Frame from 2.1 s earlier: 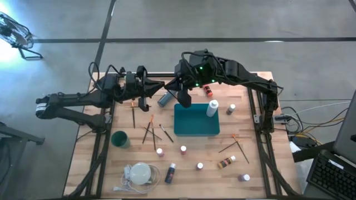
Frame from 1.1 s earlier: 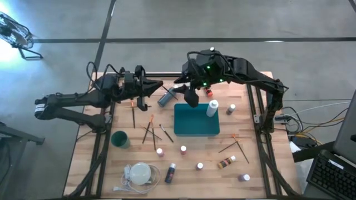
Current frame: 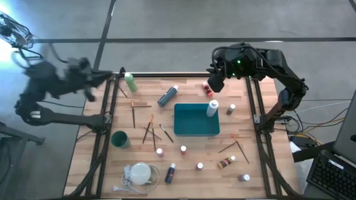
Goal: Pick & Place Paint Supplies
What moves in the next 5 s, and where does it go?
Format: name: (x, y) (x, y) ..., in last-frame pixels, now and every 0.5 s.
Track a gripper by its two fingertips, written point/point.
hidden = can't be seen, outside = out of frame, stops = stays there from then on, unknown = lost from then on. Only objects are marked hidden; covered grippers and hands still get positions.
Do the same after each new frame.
thin dark paintbrush: (118, 86) (92, 80) (112, 94) (137, 113) (124, 120) (118, 119) (118, 111) (113, 112) (113, 120) (118, 127) (120, 130)
robot's left gripper: (115, 72)/(115, 72) (101, 66)/(101, 67) (124, 82)/(124, 82) (142, 107)/(142, 107) (115, 110)/(115, 111) (110, 117)/(110, 117) (117, 103)/(117, 104) (116, 100)/(117, 100) (120, 114)/(120, 114) (124, 121)/(124, 122) (125, 127)/(125, 127)

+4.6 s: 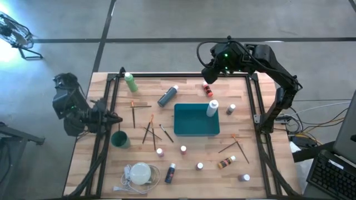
thin dark paintbrush: (119, 128) (120, 130) (120, 132) (121, 133) (121, 134) stops
robot's left gripper: (125, 123)/(125, 124) (126, 127)/(126, 127) (125, 129)/(125, 129) (123, 128)/(123, 129) (123, 129)/(123, 129) (124, 127)/(124, 128) (124, 129)/(125, 129) (124, 129)/(124, 129) (124, 130)/(124, 131) (124, 131)/(124, 132) (122, 129)/(122, 134)

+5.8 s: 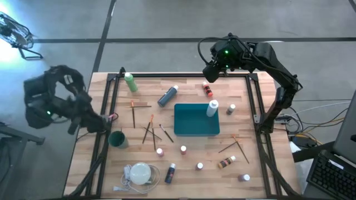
robot's left gripper: (107, 126)/(107, 129) (100, 74)/(100, 78) (99, 68)/(100, 71) (113, 115)/(112, 119) (115, 145)/(115, 149) (114, 143)/(115, 147) (116, 142)/(119, 149) (118, 142)/(122, 148) (118, 143)/(121, 149) (120, 144)/(122, 148) (124, 148)/(125, 148)
robot's right gripper: (207, 65)/(212, 59) (208, 65)/(212, 61) (202, 63)/(205, 59) (200, 66)/(203, 63) (200, 70)/(202, 66) (199, 71)/(203, 65) (199, 71)/(203, 65) (200, 71)/(203, 66) stops

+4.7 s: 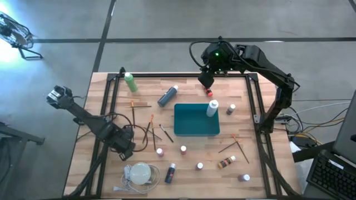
green cup: (118, 141) (120, 143) (123, 145) stops
robot's left gripper: (122, 146)/(123, 148) (124, 149)/(124, 150) (128, 153)/(128, 153) (128, 152)/(128, 152) (128, 152)/(129, 153) (127, 152)/(128, 155) (124, 153)/(127, 159) (124, 152)/(127, 157) (122, 147)/(124, 152) (124, 127)/(126, 131) (124, 117)/(126, 121)
robot's right gripper: (201, 69)/(204, 64) (201, 69)/(203, 65) (202, 69)/(204, 66) (202, 70)/(205, 65) (202, 71)/(206, 65) (202, 71)/(206, 65) (203, 71)/(206, 66) (203, 70)/(206, 66) (211, 77)/(213, 72) (250, 78)/(250, 77) (278, 81)/(278, 81)

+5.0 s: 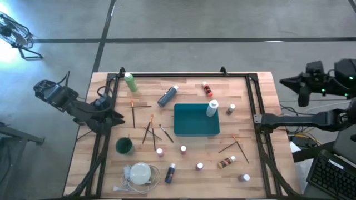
robot's left gripper: (124, 117)/(126, 121) (123, 110)/(125, 114) (123, 106)/(125, 111) (123, 105)/(125, 109) (123, 103)/(125, 108) (123, 103)/(125, 108) (123, 103)/(125, 108) (123, 103)/(125, 108) (120, 105)/(123, 110) (126, 102)/(127, 107) (121, 100)/(123, 104)
robot's right gripper: (278, 81)/(278, 81) (295, 82)/(295, 82) (292, 84)/(292, 84) (294, 89)/(295, 89) (287, 90)/(287, 90) stops

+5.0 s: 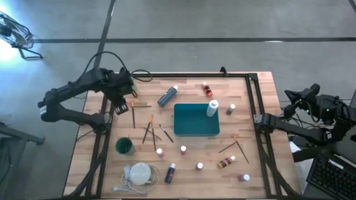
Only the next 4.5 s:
thin dark paintbrush: (140, 107) (140, 107) (140, 107) (140, 107) (140, 107) (140, 107) (140, 107) (140, 107) (139, 104) (131, 94)
robot's left gripper: (121, 100)/(123, 104) (123, 107)/(124, 111) (123, 108)/(125, 111) (125, 106)/(126, 109) (126, 106)/(127, 109) (124, 106)/(125, 109) (124, 106)/(125, 109) (124, 106)/(125, 109) (124, 107)/(124, 107) (116, 97)/(116, 97)

